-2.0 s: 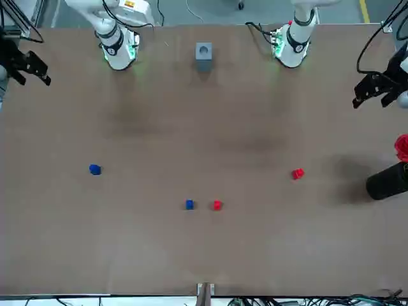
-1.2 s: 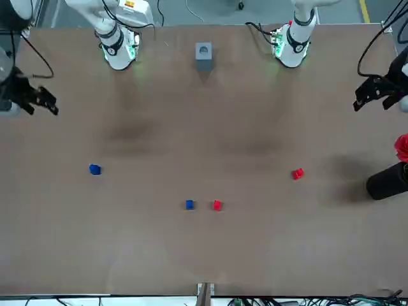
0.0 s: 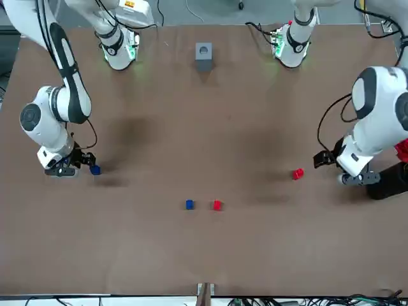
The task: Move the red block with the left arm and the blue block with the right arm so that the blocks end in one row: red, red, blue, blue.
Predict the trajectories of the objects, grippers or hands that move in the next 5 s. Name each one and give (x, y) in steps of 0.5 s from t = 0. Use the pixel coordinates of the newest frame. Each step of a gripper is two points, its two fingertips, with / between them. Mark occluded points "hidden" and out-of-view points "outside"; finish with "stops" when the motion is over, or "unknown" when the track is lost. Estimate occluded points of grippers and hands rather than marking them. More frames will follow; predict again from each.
blue block: (95, 170) (95, 170) (95, 170) (95, 170) (95, 170) (95, 170) (95, 170) (97, 171) (99, 172) (106, 174) (113, 176)
red block: (298, 173) (298, 173) (298, 173) (298, 173) (298, 173) (298, 173) (298, 174) (298, 175) (296, 177) (293, 178) (285, 184)
left gripper: (80, 168)/(94, 167) (84, 169)/(96, 169) (86, 170)/(98, 169) (88, 171)/(98, 170) (90, 171)/(98, 169) (91, 173)/(97, 168) (92, 173)/(97, 168) (93, 173)/(98, 169) (96, 175)/(101, 170) (103, 177)/(106, 171) (109, 179)/(114, 174)
right gripper: (316, 168)/(335, 167) (306, 171)/(322, 171) (303, 172)/(318, 172) (300, 172)/(314, 173) (296, 171)/(309, 174) (295, 172)/(304, 175) (294, 172)/(302, 177) (295, 172)/(302, 177) (293, 174)/(300, 179) (290, 176)/(296, 181) (282, 182)/(288, 187)

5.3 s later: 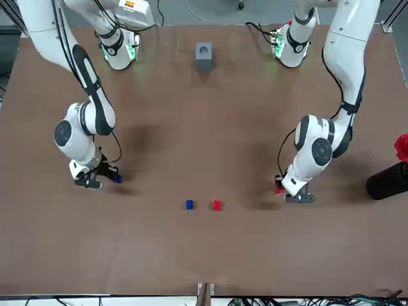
blue block: (117, 178) (123, 181) (130, 185) (135, 187) (140, 189) (144, 190) hidden hidden hidden hidden hidden
red block: (280, 188) (269, 192) hidden hidden hidden hidden hidden hidden hidden (239, 212) hidden
left gripper: (113, 180)/(118, 175) (119, 184)/(124, 178) (127, 188)/(132, 182) (133, 190)/(138, 184) (138, 192)/(143, 186) (142, 193)/(148, 188) (146, 196)/(152, 191) (151, 198)/(157, 193) (154, 199)/(161, 195) (158, 202)/(165, 197) (161, 203)/(168, 198)
right gripper: (277, 185)/(284, 191) (265, 190)/(273, 195) (254, 193)/(262, 198) (247, 196)/(255, 201) (242, 199)/(250, 205) (238, 202)/(246, 206) (232, 201)/(240, 205) (230, 200)/(238, 204) (232, 202)/(240, 206) (234, 209)/(244, 212) (234, 209)/(246, 213)

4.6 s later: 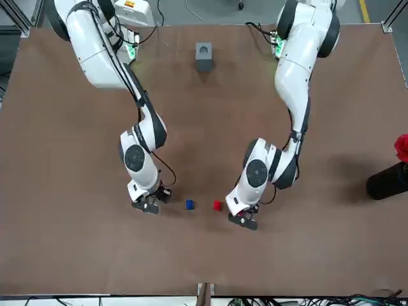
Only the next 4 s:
left gripper: (159, 202)/(166, 197) (161, 204)/(169, 199) (162, 205)/(171, 200) (161, 205)/(173, 202) (155, 202)/(169, 200) (127, 183)/(146, 184) (96, 162)/(119, 166) (56, 134)/(82, 136) (36, 121)/(62, 121)
right gripper: (235, 210)/(244, 214) (234, 209)/(246, 213) (241, 203)/(256, 208) (277, 181)/(298, 183) (308, 157)/(334, 157) (320, 130)/(346, 131) (331, 111)/(359, 113) (335, 123)/(364, 124) (335, 127)/(364, 128)

